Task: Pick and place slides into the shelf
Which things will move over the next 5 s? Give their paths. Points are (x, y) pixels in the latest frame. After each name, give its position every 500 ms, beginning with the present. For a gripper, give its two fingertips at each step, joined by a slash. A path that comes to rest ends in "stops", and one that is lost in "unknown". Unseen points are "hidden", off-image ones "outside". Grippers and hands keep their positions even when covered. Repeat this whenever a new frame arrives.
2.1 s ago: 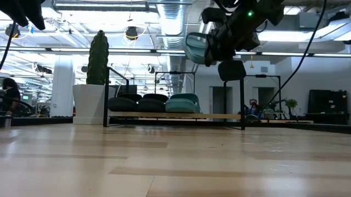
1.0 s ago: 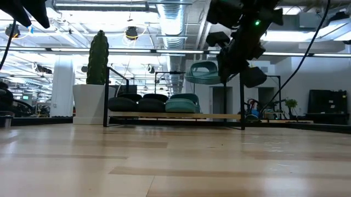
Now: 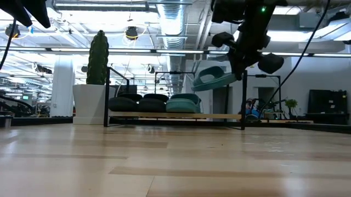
teal slide sandal: (214, 79) (211, 90) (207, 92) (208, 92) (212, 100) (214, 105) stops
robot's left gripper: (47, 29)/(31, 29) (48, 29)/(31, 29) (48, 27)/(32, 26) (47, 27)/(31, 25) (47, 27)/(31, 25) (50, 26)/(34, 25) outside outside outside outside outside
robot's right gripper: (234, 78)/(234, 78) (229, 91)/(229, 91) (219, 94)/(219, 94) (219, 94)/(223, 95) (212, 92)/(222, 96) (201, 83)/(213, 88) outside outside outside outside outside

